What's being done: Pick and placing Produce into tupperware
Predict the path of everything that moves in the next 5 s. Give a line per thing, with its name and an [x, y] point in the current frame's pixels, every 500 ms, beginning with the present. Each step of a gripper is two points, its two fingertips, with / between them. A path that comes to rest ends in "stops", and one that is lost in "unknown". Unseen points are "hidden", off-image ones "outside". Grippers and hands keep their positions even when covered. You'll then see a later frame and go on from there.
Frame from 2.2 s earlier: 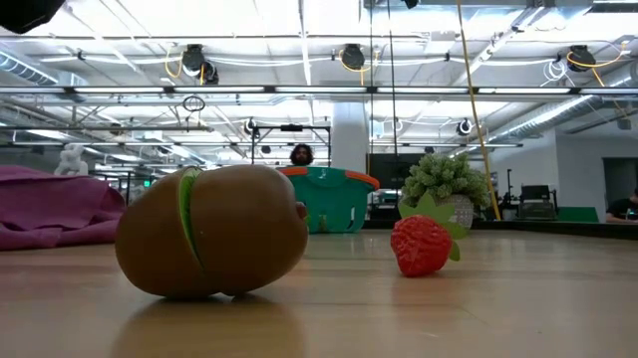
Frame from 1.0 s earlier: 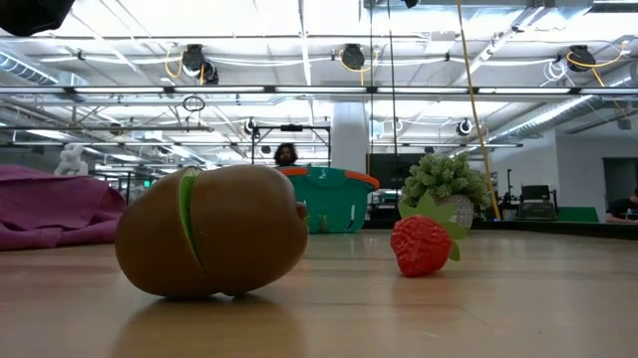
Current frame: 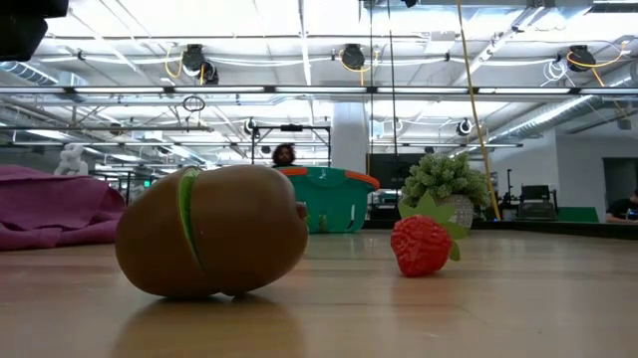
light green toy vegetable: hidden hidden hidden hidden [5, 231] [29, 220] [62, 204] [133, 167] [204, 129] [231, 105] [273, 126]
robot's left gripper: outside outside outside outside outside outside [0, 227]/[71, 209] [77, 195]/[134, 170] [183, 153]/[222, 137] [210, 112]/[237, 104] [263, 130]/[283, 122]
robot's right gripper: outside outside outside outside/[357, 1] outside/[357, 1] outside/[357, 1] outside/[357, 1] outside/[357, 1] outside/[357, 0] outside outside

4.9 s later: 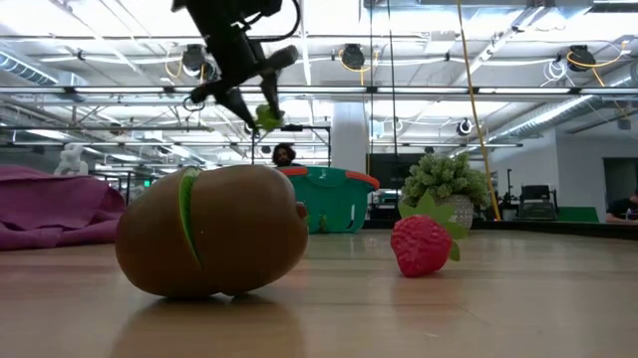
light green toy vegetable: [269, 118] [287, 157] [283, 161] hidden hidden hidden hidden hidden hidden hidden hidden
robot's left gripper: [256, 127]/[278, 119] [278, 166]/[298, 157] [271, 174]/[291, 167] [278, 184]/[299, 177] [284, 192]/[304, 185] [297, 186]/[317, 177] [298, 185]/[324, 173] [290, 116]/[311, 102] [202, 44]/[229, 18] [136, 38]/[163, 2] [151, 68]/[174, 49]
robot's right gripper: outside outside outside outside outside outside outside outside outside outside [426, 79]/[398, 120]

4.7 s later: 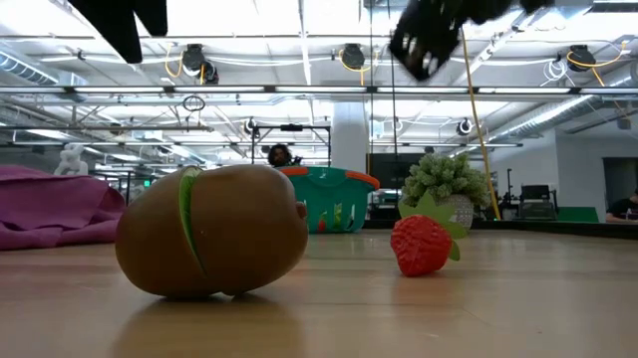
red toy strawberry: [425, 239] [425, 239] [425, 239] [419, 239] [414, 239] [409, 239] [405, 240] [403, 239] [395, 238] [383, 236] [379, 224]
robot's left gripper: [137, 60]/[161, 33] [160, 68]/[184, 50] [174, 72]/[198, 56] [166, 74]/[188, 59] [145, 75]/[165, 65] [119, 74]/[138, 74] [113, 71]/[131, 70] stops
robot's right gripper: outside/[395, 24] [488, 116]/[449, 153] [480, 149]/[438, 170] [479, 208]/[428, 218] [456, 199]/[396, 213] [447, 252]/[392, 254] [429, 248]/[381, 251] [429, 249]/[383, 252] [423, 249]/[387, 252] [405, 246]/[380, 249] [403, 246]/[379, 248]

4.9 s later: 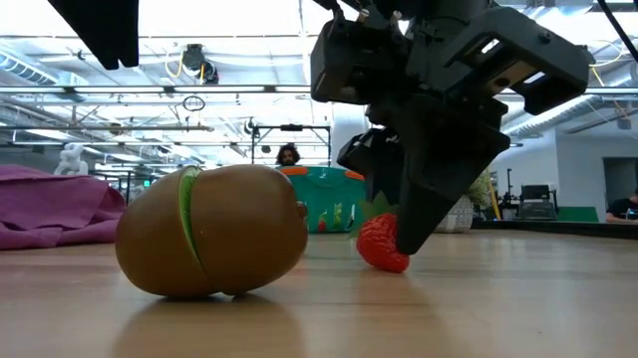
red toy strawberry: [384, 237] [358, 175] [331, 112] [317, 60] [308, 72] [300, 109] hidden hidden hidden hidden hidden
robot's left gripper: [111, 70]/[130, 68] [111, 70]/[130, 68] [110, 70]/[128, 69] [112, 70]/[129, 69] [116, 71]/[134, 71] [125, 75]/[142, 75] [125, 75]/[143, 75] [125, 75]/[143, 75] [126, 75]/[143, 74] [126, 75]/[143, 74] [146, 74]/[161, 69]
robot's right gripper: [404, 246]/[380, 249] [381, 208]/[361, 215] [333, 120]/[326, 127] [311, 60]/[313, 66] [307, 58]/[312, 64] [294, 142]/[300, 147] [307, 171]/[312, 175] [315, 178]/[320, 182] [318, 180]/[322, 184] [314, 178]/[321, 182] [297, 68]/[301, 79]

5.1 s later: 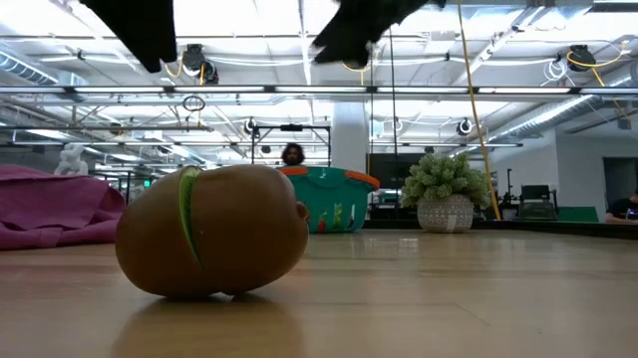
small pinkish-red toy fruit: hidden hidden hidden [303, 234] hidden hidden hidden [291, 140] [291, 133] hidden hidden
robot's left gripper: [154, 73]/[169, 64] [222, 77]/[236, 44] [270, 164]/[289, 142] [277, 252]/[297, 243] [293, 245]/[314, 234] [291, 245]/[306, 239] [299, 225]/[310, 220] [291, 128]/[300, 126] [291, 159]/[300, 157] [288, 178]/[303, 174] [273, 156]/[291, 151]
robot's right gripper: [312, 44]/[313, 58] outside outside outside outside outside outside outside outside outside outside

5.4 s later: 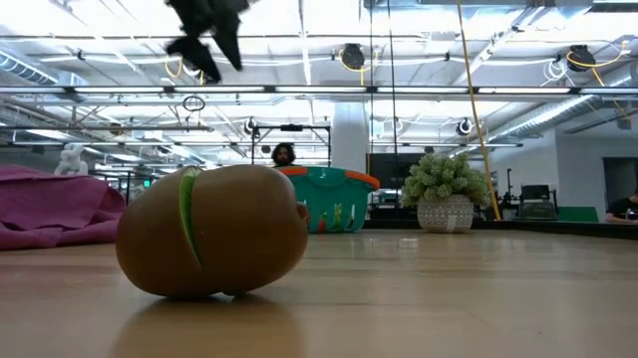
robot's left gripper: [227, 86]/[246, 76] [198, 43]/[214, 25] [198, 37]/[212, 18] [191, 41]/[206, 24] stops
robot's right gripper: outside outside outside/[274, 5] [286, 17]/[246, 67] [242, 41]/[212, 93] [210, 14]/[195, 93] outside/[172, 83] [192, 111]/[196, 173] [203, 141]/[206, 201] [217, 167]/[217, 222] [250, 212]/[242, 249]

